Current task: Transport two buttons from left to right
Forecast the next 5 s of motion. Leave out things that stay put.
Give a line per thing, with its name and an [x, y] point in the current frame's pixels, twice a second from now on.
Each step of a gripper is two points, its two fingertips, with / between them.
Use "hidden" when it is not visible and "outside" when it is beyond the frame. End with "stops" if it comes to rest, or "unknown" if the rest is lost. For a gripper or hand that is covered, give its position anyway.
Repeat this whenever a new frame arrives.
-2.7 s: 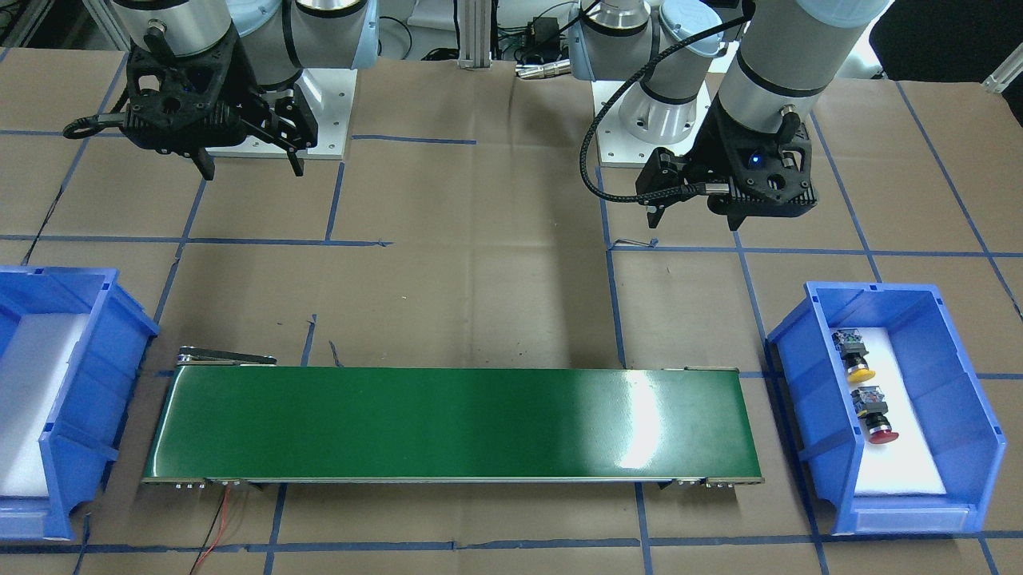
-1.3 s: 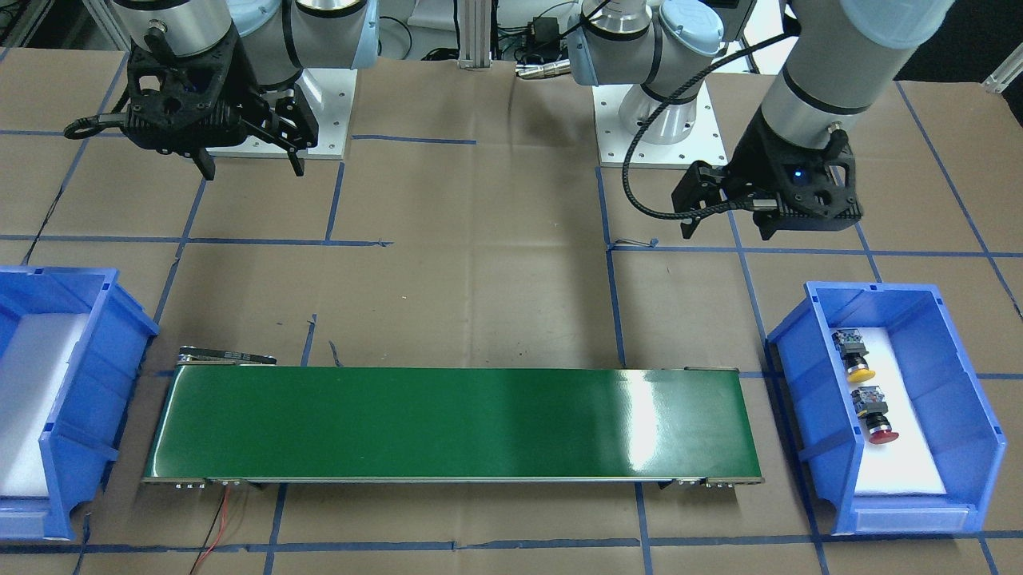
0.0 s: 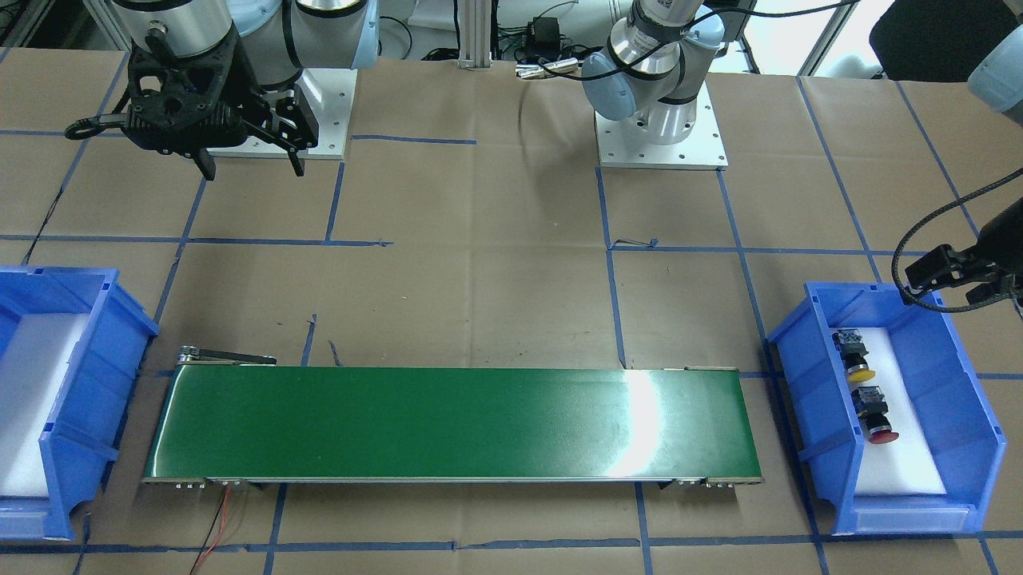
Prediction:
yellow push button: [855, 356] [855, 356] [855, 356] [856, 356] [858, 356] [869, 354] [899, 348] [930, 341] [881, 353] [790, 375] [729, 396]
robot's left gripper: [965, 303]/[904, 300] [938, 318]/[878, 316] [907, 332]/[850, 330] [888, 348]/[834, 347] [879, 355]/[827, 354] [867, 358]/[841, 358] [900, 356]/[873, 355] [949, 333]/[920, 331] [897, 353]/[866, 351] [786, 372]/[753, 371] [697, 406]/[666, 405]

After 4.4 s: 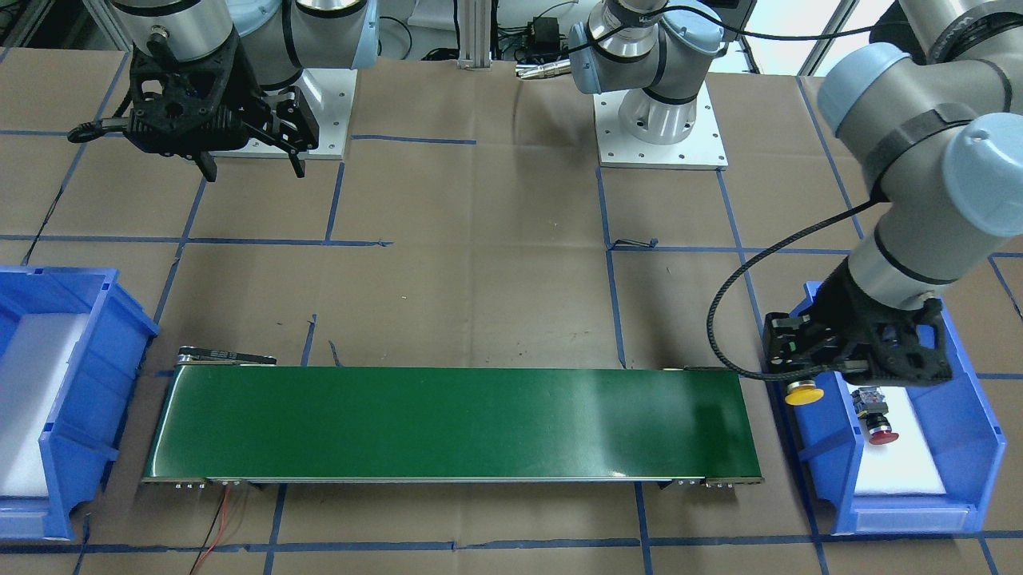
yellow push button: [799, 372] [738, 392] [677, 413] [647, 421] [635, 421] [620, 420] [603, 420] [585, 420] [568, 420] [551, 420] [534, 420]
robot's left gripper: [803, 369]/[771, 368] [707, 398]/[676, 398] [671, 416]/[642, 415] [667, 418]/[637, 418] [707, 422]/[639, 421] [754, 405]/[676, 402] [872, 413]/[794, 410] [963, 401]/[888, 395] [993, 396]/[922, 389] [978, 405]/[911, 399] [935, 412]/[872, 408]

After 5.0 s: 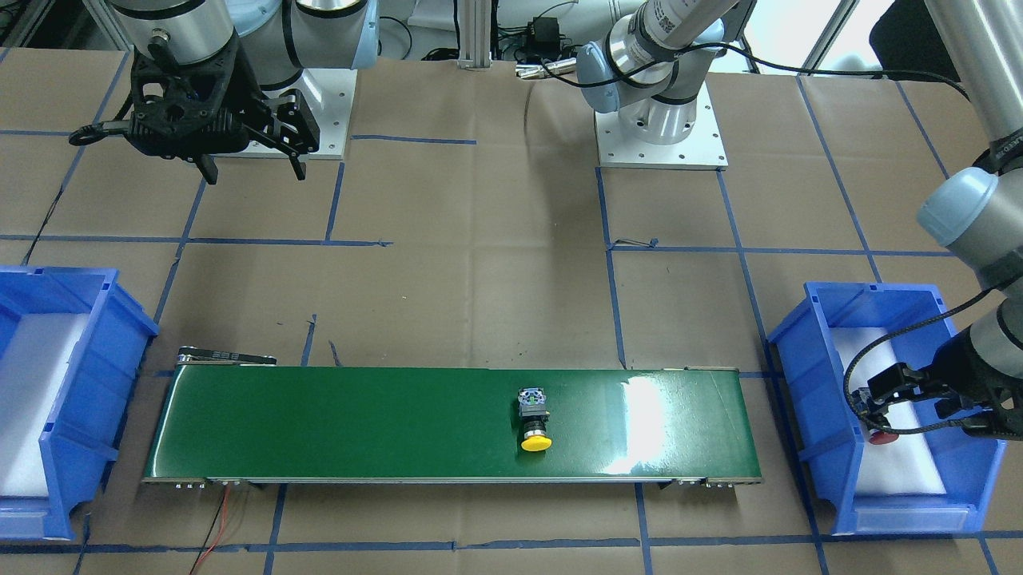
yellow push button: [534, 420] [517, 420] [500, 420] [482, 420] [465, 420] [447, 420] [430, 420] [412, 420] [394, 419] [376, 418] [358, 418]
red push button: [874, 415] [874, 415] [874, 415] [878, 415] [882, 415] [890, 407] [901, 392] [912, 378] [844, 379] [737, 391] [668, 407]
robot's left gripper: [934, 412]/[871, 408] [917, 419]/[857, 415] [916, 418]/[859, 416] [908, 423]/[853, 420] [889, 427]/[869, 426] [914, 424]/[892, 424] [949, 392]/[926, 390] [944, 385]/[919, 384] [873, 393]/[847, 393] [743, 397]/[718, 399] [678, 416]/[654, 417]
robot's right gripper: [300, 177]/[220, 180] [300, 177]/[219, 181] [300, 177]/[219, 181] [302, 180]/[222, 184] [306, 185]/[227, 189] [306, 193]/[228, 198] [310, 258]/[233, 263] [305, 310]/[226, 316] [306, 319]/[228, 325] stops

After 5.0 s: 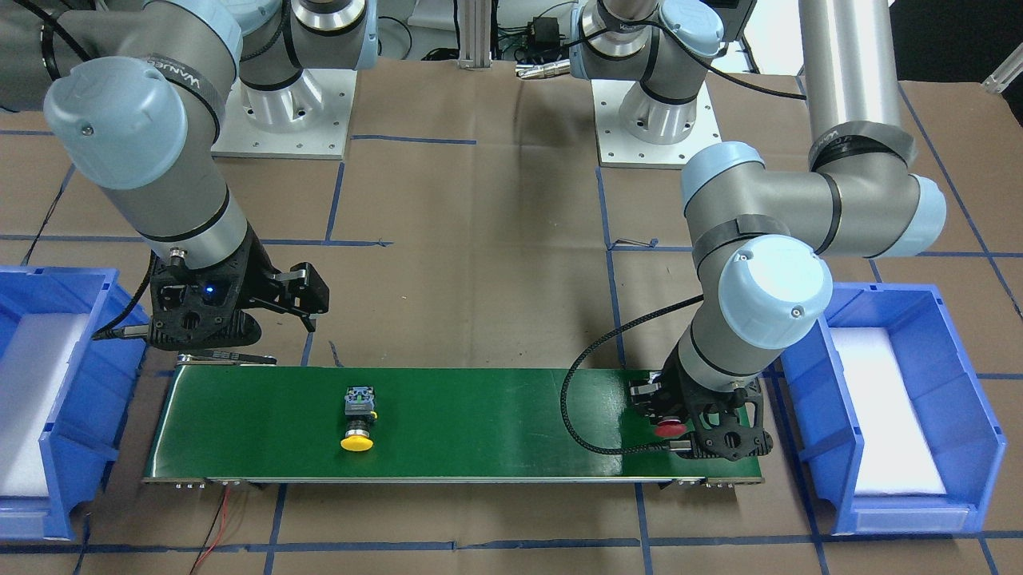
yellow push button: [358, 418] [341, 418] [324, 418] [308, 419] [290, 420] [272, 420] [254, 420] [229, 420] [149, 406] hidden hidden
red push button: [667, 407] [655, 412] [643, 417] [631, 422] [614, 420] [597, 420] [581, 420] [564, 420] [548, 420] [531, 420] [514, 420]
robot's left gripper: [678, 416]/[654, 417] [672, 425]/[649, 426] [687, 426]/[641, 429] [718, 399]/[647, 403] [743, 343]/[666, 347] [755, 283]/[675, 285] [753, 277]/[673, 278] [749, 259]/[670, 259] stops
robot's right gripper: [310, 325]/[233, 331] [311, 325]/[235, 330] [310, 324]/[235, 330] [301, 359]/[225, 364] [300, 396]/[230, 400] [317, 402]/[252, 408] [290, 408]/[222, 410] [281, 415]/[226, 417] [192, 414]/[160, 414] [56, 349]/[19, 346] [4, 324]/outside

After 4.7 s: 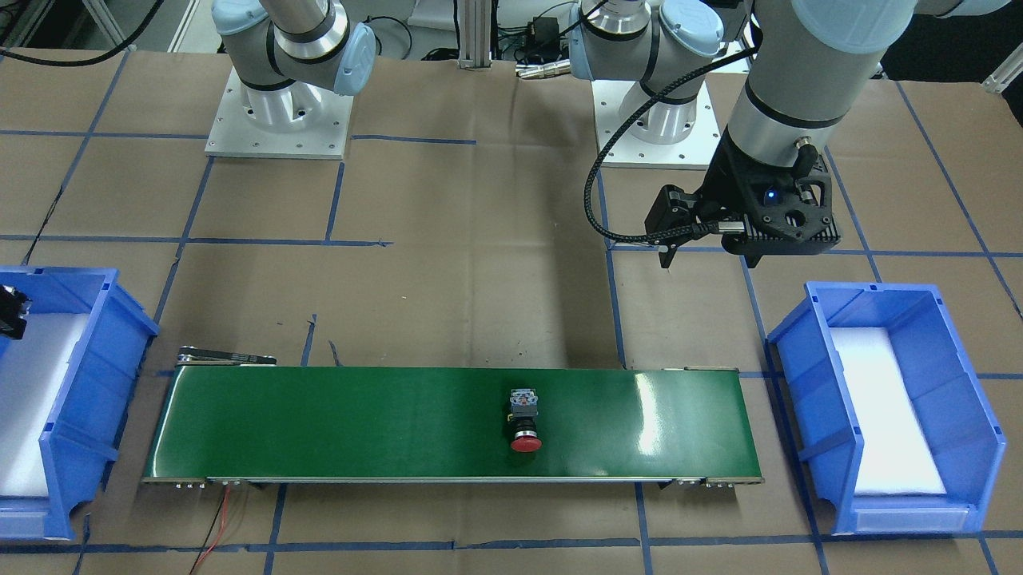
red push button: [524, 420] [507, 420] [489, 420] [471, 420] [453, 420] [435, 420] [417, 420] [398, 420] [383, 420] [363, 420] [345, 420]
robot's right gripper: [20, 330]/outside [7, 332]/outside [43, 348]/[12, 351] [74, 350]/[46, 353] [81, 347]/[22, 354] [39, 358]/outside [72, 379]/outside [235, 365]/[149, 366] [312, 340]/[234, 348] [304, 351]/[230, 355] [304, 399]/[231, 400]

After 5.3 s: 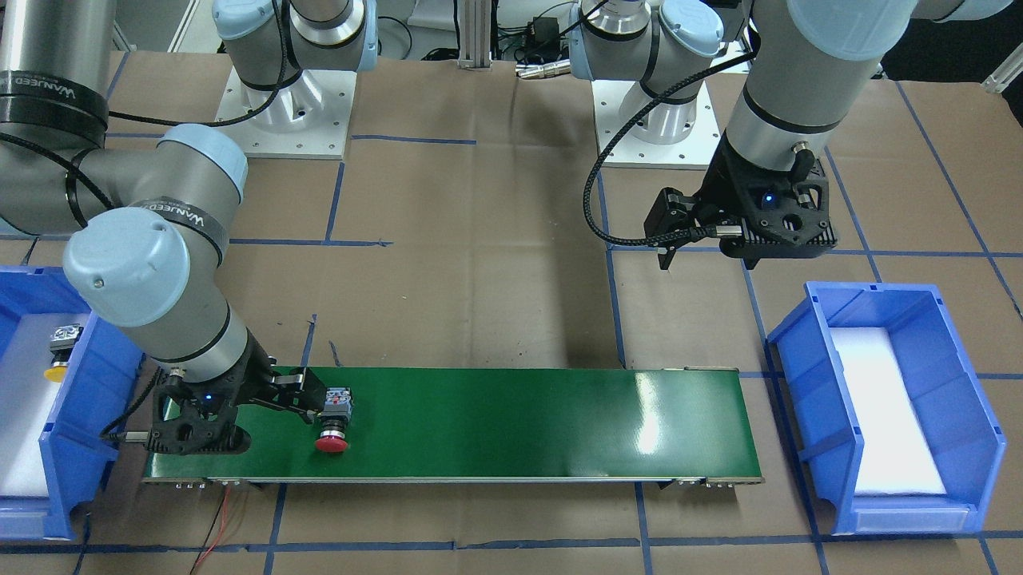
red push button: [334, 420] [316, 420] [298, 420] [275, 419] [162, 397] [49, 376] hidden hidden hidden hidden [22, 425]
robot's right gripper: [309, 415]/[237, 415] [318, 420]/[249, 419] [325, 422]/[259, 422] [311, 427]/[258, 426] [240, 423]/[213, 422] [76, 386]/[48, 384] outside outside [16, 441]/outside [33, 449]/[8, 452] [45, 432]/[6, 436]

